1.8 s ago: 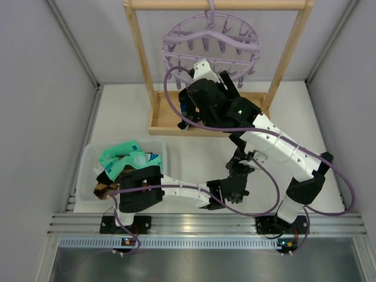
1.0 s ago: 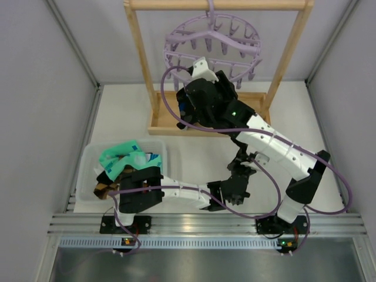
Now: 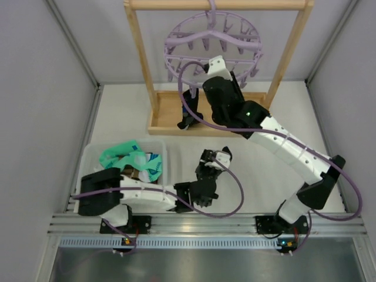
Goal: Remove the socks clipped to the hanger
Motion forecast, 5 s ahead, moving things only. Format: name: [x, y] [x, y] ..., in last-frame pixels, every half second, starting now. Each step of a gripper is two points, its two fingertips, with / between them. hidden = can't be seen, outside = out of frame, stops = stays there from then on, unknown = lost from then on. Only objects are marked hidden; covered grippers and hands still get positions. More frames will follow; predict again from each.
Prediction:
black sock with blue patches: [214, 160] [175, 141] [152, 141] [146, 148] [143, 154] [141, 159] stops
black sock with blue patches: [190, 110] [190, 109] [190, 109] [187, 109] [185, 108] [181, 106] [179, 105] [178, 103] [179, 104] [180, 102] [204, 117]
round purple clip hanger: [213, 49] [208, 51] [212, 51] [212, 51] [215, 51] [214, 51] [214, 51] [213, 51] [215, 52] [211, 51] [220, 55]
robot's left gripper: [210, 151]/[210, 152] [161, 134]/[161, 134] [131, 133]/[131, 133] [123, 146]/[123, 146] [108, 152]/[130, 142] [103, 146]/[128, 137] [134, 136]/[160, 133] [151, 107]/[172, 111] [162, 107]/[177, 112] [177, 106]/[177, 106] [206, 126]/[206, 126]
robot's right gripper: [229, 89]/[237, 86] [237, 93]/[260, 88] [239, 102]/[265, 98] [239, 105]/[264, 101] [238, 105]/[264, 101] [238, 105]/[263, 101] [231, 107]/[255, 102] [239, 112]/[263, 106] [243, 140]/[261, 122] [239, 145]/[255, 125] [246, 116]/[267, 107]

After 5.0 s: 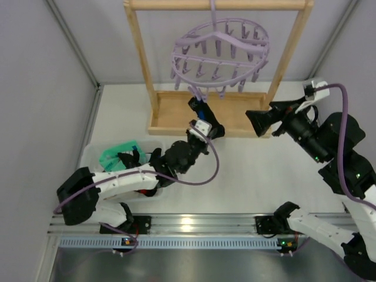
black sock with blue patches: [206, 118] [221, 124] [230, 128] [231, 129] [233, 133] [223, 145] [192, 144] [129, 125] [118, 144] [130, 160] [134, 167]
round purple clip hanger: [220, 55] [208, 55] [208, 54] [213, 51] [212, 51] [213, 53] [210, 55] [213, 53] [209, 56] [213, 53] [209, 56]
robot's left gripper: [212, 130]/[212, 130] [232, 139]/[232, 139] [234, 138]/[235, 138] [237, 139]/[237, 139] [238, 140]/[238, 140] [232, 153]/[233, 153] [202, 136]/[202, 136] [143, 113]/[143, 113] [129, 135]/[129, 135] [141, 159]/[141, 159] [137, 176]/[137, 176]
robot's right gripper: [247, 110]/[269, 102] [234, 95]/[256, 89] [219, 98]/[238, 90] [219, 97]/[235, 90] [219, 95]/[230, 90] [220, 92]/[231, 88] [225, 107]/[248, 99] [234, 112]/[257, 105] [232, 113]/[256, 106] [231, 116]/[253, 109] [225, 123]/[246, 115]

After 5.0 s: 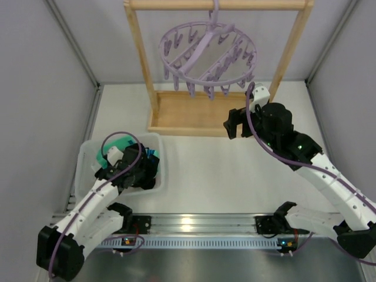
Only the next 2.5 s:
robot's left gripper: [137, 175]/[137, 175] [131, 169]/[145, 158] [115, 149]/[136, 140] [126, 129]/[148, 129] [117, 139]/[138, 137] [116, 142]/[138, 141]
robot's right gripper: [225, 123]/[246, 115] [225, 122]/[246, 115] [229, 121]/[253, 114] [264, 133]/[291, 133] [276, 141]/[303, 142] [276, 143]/[304, 143]

